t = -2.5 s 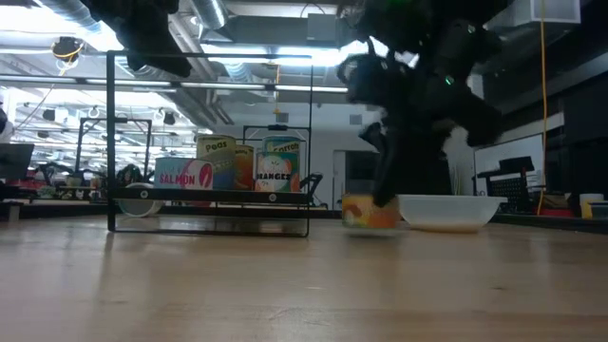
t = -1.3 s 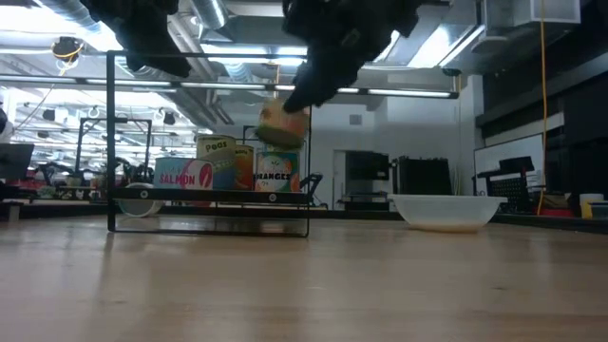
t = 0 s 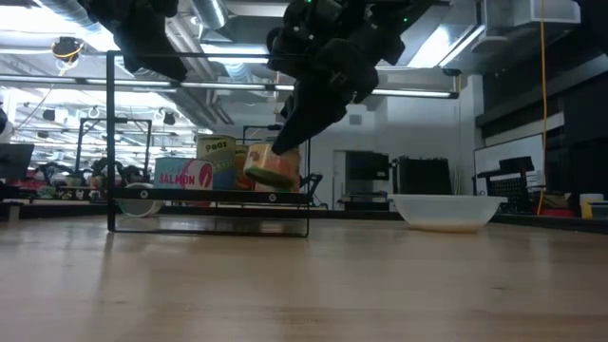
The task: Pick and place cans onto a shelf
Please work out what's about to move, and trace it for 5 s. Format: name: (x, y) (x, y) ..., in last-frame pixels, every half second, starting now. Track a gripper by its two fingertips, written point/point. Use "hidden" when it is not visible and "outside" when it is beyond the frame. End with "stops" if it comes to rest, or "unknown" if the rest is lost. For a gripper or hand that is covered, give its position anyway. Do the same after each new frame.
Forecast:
short yellow water chestnuts can: (272, 166) (276, 171) (280, 175) stops
robot's right gripper: (275, 151)/(274, 151) (274, 150)/(273, 152) (274, 149)/(273, 152) (281, 131)/(278, 133) (284, 126)/(282, 129) (289, 140)/(290, 148) (293, 157)/(294, 164) (291, 158)/(292, 165) (299, 114)/(296, 124) (339, 110)/(322, 115) (311, 108)/(293, 108)

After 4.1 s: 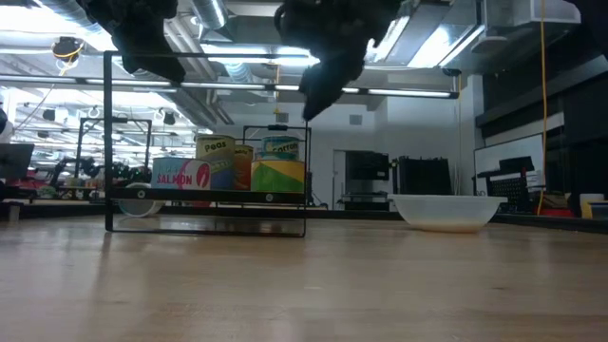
robot's right gripper: (310, 108)/(304, 118) (330, 110)/(312, 114) (309, 113)/(291, 113) (308, 135)/(289, 134) (311, 165)/(291, 164) (302, 166)/(299, 166) (289, 163)/(288, 163) (289, 161)/(287, 162) (285, 154)/(278, 159) (294, 131)/(282, 134) (311, 153)/(295, 151)

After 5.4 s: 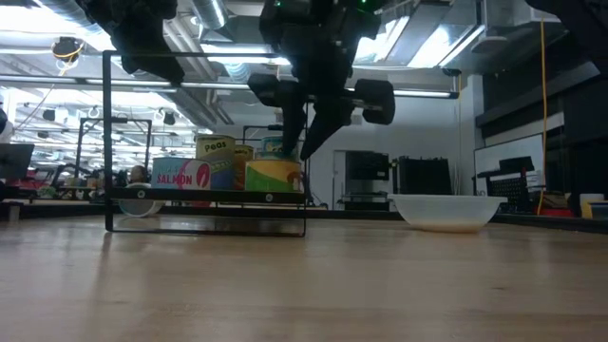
short yellow water chestnuts can: (273, 177) (273, 177) (271, 178) (269, 178) (265, 177) (261, 176) (257, 176) stops
black metal shelf: (207, 152) (207, 152) (207, 152) (206, 152) (200, 152) (194, 153) (190, 153) stops
blue and pink salmon can: (181, 175) (181, 175) (181, 175) (181, 175) (174, 175) (167, 175) (163, 175) stops
robot's left gripper: (183, 81)/(183, 77) (183, 81)/(183, 77) (183, 81)/(183, 77) (183, 81)/(183, 77) (183, 81)/(183, 77) (183, 81)/(183, 77) (183, 81)/(183, 77) (183, 81)/(183, 77) (182, 84)/(185, 80) (177, 91)/(183, 90) (165, 125)/(171, 123)
robot's right gripper: (303, 158)/(287, 155) (304, 168)/(288, 165) (299, 178)/(291, 177) (287, 172)/(284, 172) (274, 169)/(273, 170) (268, 167)/(268, 168) (257, 161)/(255, 163) (260, 157)/(257, 161) (281, 84)/(277, 91) (322, 42)/(317, 52) (314, 6)/(309, 17)

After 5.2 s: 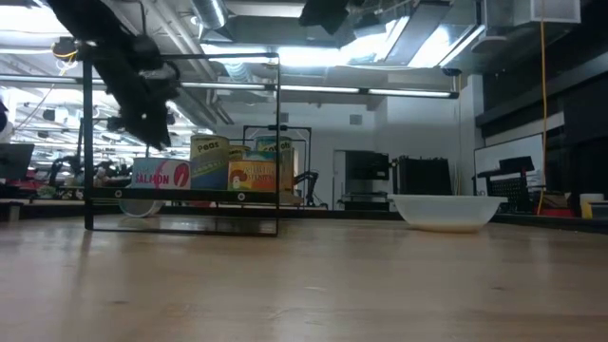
red, white and teal can: (142, 199) (142, 199) (142, 199) (142, 199) (139, 199) (133, 199) (126, 199) (118, 199) (107, 199) (91, 199) (61, 197)
robot's left gripper: (164, 149)/(171, 146) (161, 178)/(169, 176) (160, 180)/(168, 178) (160, 180)/(168, 178) (155, 196)/(164, 193) (156, 196)/(164, 194) (142, 188)/(152, 186) (135, 188)/(145, 187) (130, 188)/(137, 185) (108, 187)/(112, 183) (82, 196)/(84, 194)
robot's right gripper: (306, 11)/(302, 21) (306, 14)/(301, 24) (306, 14)/(301, 24) (306, 15)/(301, 24) (307, 10)/(301, 20) (308, 3)/(302, 14) (309, 4)/(302, 14) (309, 4)/(302, 14) outside/(303, 9) stops

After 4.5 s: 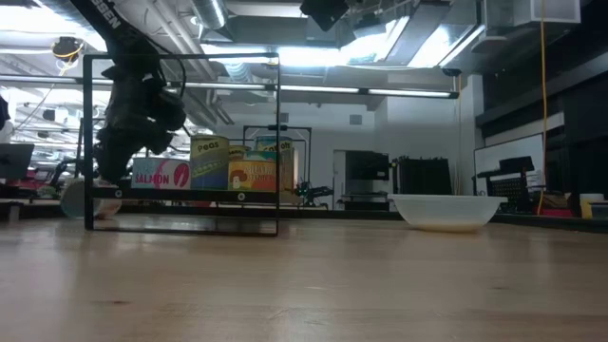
yellow and blue peas can: (209, 164) (209, 164) (209, 164) (209, 164) (215, 165) (224, 166) (230, 167) stops
red, white and teal can: (91, 199) (61, 197) (48, 196) (73, 189) hidden hidden hidden (161, 191) (152, 192) (145, 193) (145, 193)
robot's left gripper: (108, 187)/(112, 183) (82, 196)/(84, 194) (81, 195)/(81, 195) (102, 185)/(102, 185) (155, 179)/(155, 179) (180, 172)/(180, 172) (175, 165)/(175, 165) (174, 156)/(174, 156) (158, 171)/(158, 171) (156, 174)/(162, 177) (151, 173)/(158, 177)

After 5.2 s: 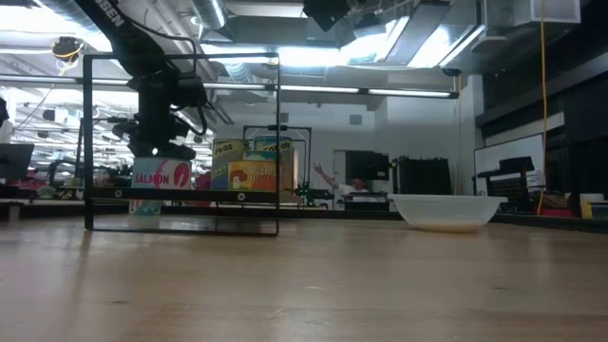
red, white and teal can: (145, 193) (145, 193) (145, 193) (145, 193) (145, 193) (145, 193) (143, 193) (139, 193) (136, 194) stops
robot's left gripper: (150, 172)/(158, 176) (150, 173)/(161, 178) (148, 173)/(166, 179) (146, 173)/(164, 180) (146, 180)/(162, 187) (147, 186)/(159, 193) (148, 190)/(153, 193) (150, 191)/(150, 192) (145, 187)/(145, 187) (139, 174)/(139, 174) (141, 170)/(141, 170)

